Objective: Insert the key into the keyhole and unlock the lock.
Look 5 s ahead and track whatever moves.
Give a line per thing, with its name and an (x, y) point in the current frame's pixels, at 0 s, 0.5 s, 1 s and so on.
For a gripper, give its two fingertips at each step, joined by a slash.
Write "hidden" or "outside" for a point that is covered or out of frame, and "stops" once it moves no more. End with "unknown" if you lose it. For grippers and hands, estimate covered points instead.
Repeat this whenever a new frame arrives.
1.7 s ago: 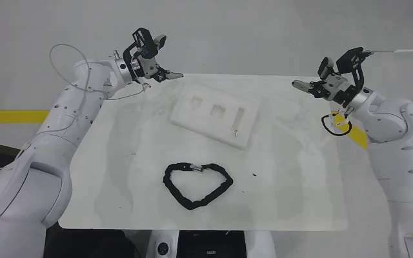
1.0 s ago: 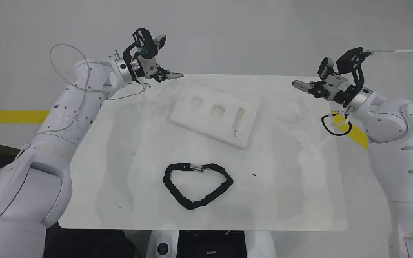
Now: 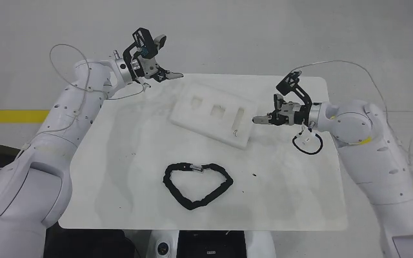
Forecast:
robot's right gripper: (252, 122)/(270, 101) (225, 140)/(244, 119) (225, 140)/(249, 122) (224, 140)/(249, 121) (218, 142)/(246, 124) (212, 143)/(243, 129) (221, 136)/(240, 130) (226, 134)/(239, 131) (229, 134)/(236, 133) (235, 130)/(235, 130) (241, 122)/(242, 122)

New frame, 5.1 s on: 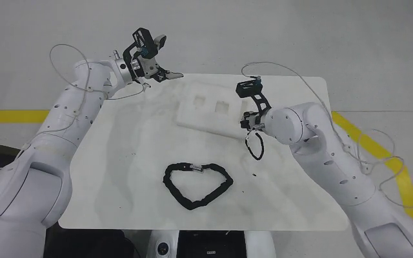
robot's left gripper: (164, 36)/(183, 76) (165, 36)/(183, 76) (157, 34)/(175, 75) (182, 77)/(188, 119) (196, 110)/(195, 153) (198, 132)/(193, 175) (198, 132)/(192, 175) (193, 148)/(187, 189) (195, 152)/(191, 192) (196, 153)/(193, 183) (199, 158)/(197, 175)
robot's right gripper: (241, 121)/(241, 121) (253, 123)/(253, 123) (268, 121)/(269, 121) stops

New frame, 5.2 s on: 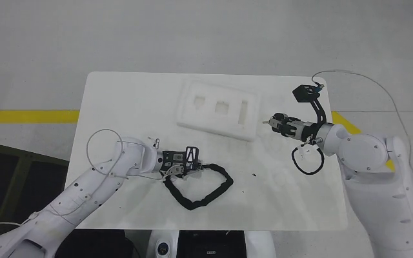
small silver key: (268, 123) (267, 123) (231, 143) (216, 147) (212, 144) stops
black sleeved chain lock: (198, 184) (200, 184) (199, 180) (199, 175) stops
robot's left gripper: (199, 163)/(198, 170) (203, 162)/(203, 164) (201, 152)/(201, 154) (205, 144)/(205, 146) (207, 141)/(207, 143) stops
robot's right gripper: (268, 121)/(269, 121) (267, 122)/(267, 122) (232, 141)/(232, 141) (216, 145)/(216, 145) (211, 144)/(211, 143) (213, 141)/(214, 141) stops

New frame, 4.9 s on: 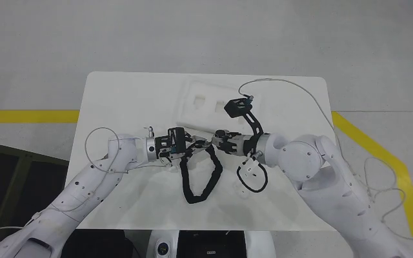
robot's right gripper: (212, 140)/(212, 139) (212, 143)/(212, 143) (211, 141)/(212, 141) (207, 142)/(207, 142) (201, 142)/(209, 140) (206, 143)/(219, 138) (217, 141)/(217, 141) (211, 143)/(211, 143) (203, 143)/(216, 137) (211, 145)/(231, 119) (216, 161)/(229, 120)

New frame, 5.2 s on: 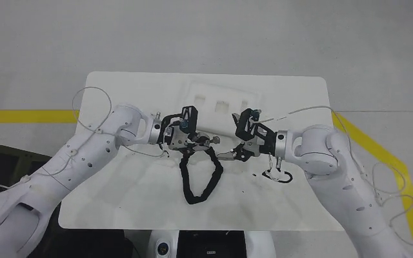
small silver key: (214, 141) (212, 142) (212, 143) (211, 144) (210, 144) (207, 141) (203, 137) (200, 135) (196, 133) (186, 130) (183, 139)
black sleeved chain lock: (201, 173) (199, 174) (199, 175) (199, 175) (199, 175) (197, 173) (196, 171) (194, 169) (193, 167) (192, 165) (187, 166)
robot's left gripper: (209, 144)/(209, 146) (207, 147)/(207, 149) (207, 148)/(207, 150) (207, 148)/(207, 150) (206, 146)/(205, 148) (204, 145)/(203, 147) (198, 139)/(197, 141) (199, 142)/(199, 144) (197, 138)/(196, 140) (186, 135)/(186, 137) (180, 145)/(180, 147)
robot's right gripper: (217, 160)/(229, 119) (221, 160)/(230, 113) (212, 152)/(215, 130) (210, 146)/(210, 143) (206, 148)/(206, 148) (201, 150)/(201, 149) (202, 169)/(216, 135) (192, 165)/(205, 140) (200, 147)/(200, 146) (207, 147)/(207, 146) (204, 159)/(222, 131)

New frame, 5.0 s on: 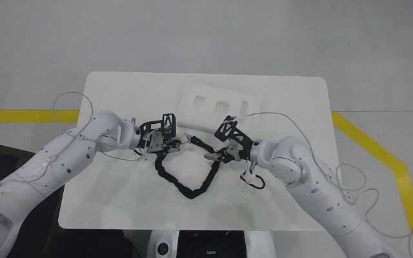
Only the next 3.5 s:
robot's left gripper: (180, 145)/(180, 147) (169, 141)/(169, 143) (168, 111)/(175, 145) (162, 90)/(173, 131) (142, 53)/(161, 102) (134, 41)/(155, 92) stops
robot's right gripper: (204, 159)/(222, 131) (214, 153)/(236, 122) (221, 149)/(244, 117) (227, 141)/(251, 105) (261, 106)/(295, 77) (270, 96)/(307, 69) stops

